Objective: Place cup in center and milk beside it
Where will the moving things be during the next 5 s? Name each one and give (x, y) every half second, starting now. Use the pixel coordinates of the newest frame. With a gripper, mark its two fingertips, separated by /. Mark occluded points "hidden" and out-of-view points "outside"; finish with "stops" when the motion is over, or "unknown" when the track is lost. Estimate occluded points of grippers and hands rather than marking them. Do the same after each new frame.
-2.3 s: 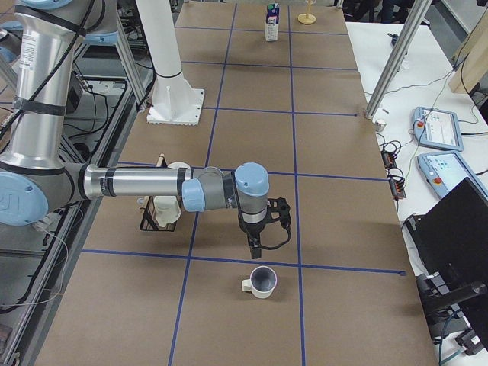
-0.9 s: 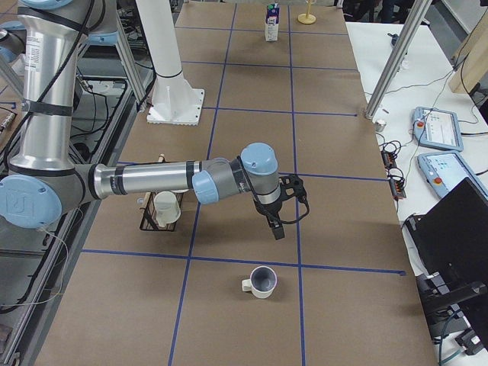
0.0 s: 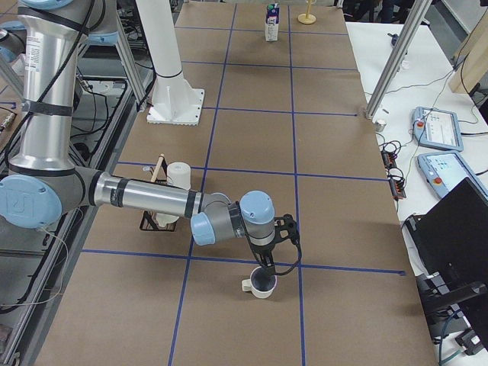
white mug with dark interior: (262, 282) (262, 282) (262, 285) (279, 260) (304, 223) (299, 167) (292, 123) (278, 114) (263, 105) (259, 102) (260, 102)
robot's right gripper: (262, 246)/(270, 270) (259, 256)/(264, 275) (257, 268)/(260, 276) (270, 259)/(270, 260) (299, 210)/(300, 211) (307, 146)/(307, 147) (286, 108)/(286, 109) (267, 94)/(267, 94) (259, 94)/(259, 94) (260, 95)/(260, 97) (269, 79)/(269, 90)

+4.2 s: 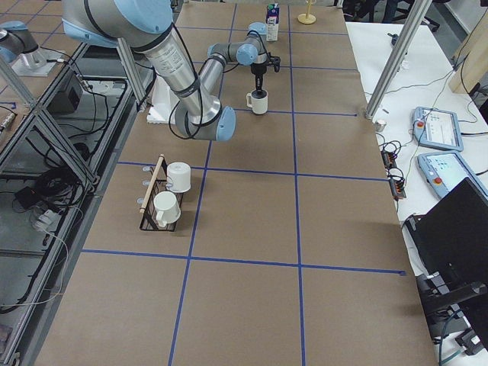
robot's left gripper: outside outside outside outside outside outside outside/(271, 2) (271, 6)/(272, 12) (271, 10)/(271, 17) (271, 13)/(271, 19) (272, 15)/(272, 19)
robot's right gripper: (259, 95)/(259, 95) (261, 91)/(261, 96) (280, 77)/(280, 90) (314, 108)/(320, 123) (307, 179)/(315, 198) (263, 224)/(265, 248) (255, 222)/(256, 246) stops

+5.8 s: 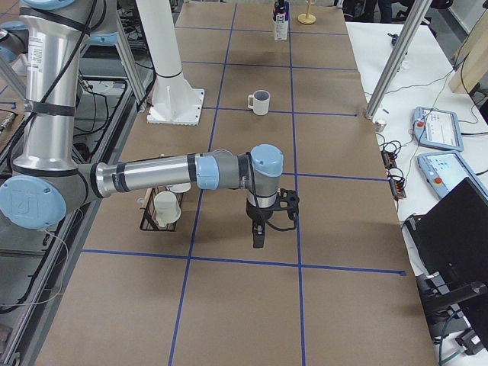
blue and white milk carton: (281, 21) (279, 48) (270, 66) (266, 77) (264, 83) stops
robot's left gripper: (280, 13)/(281, 16) (280, 37)/(282, 41) (269, 56)/(271, 61) (266, 69)/(267, 74) (265, 72)/(267, 78) (267, 62)/(269, 70) (275, 48)/(276, 56) (284, 23)/(282, 31) outside/(279, 2) outside outside

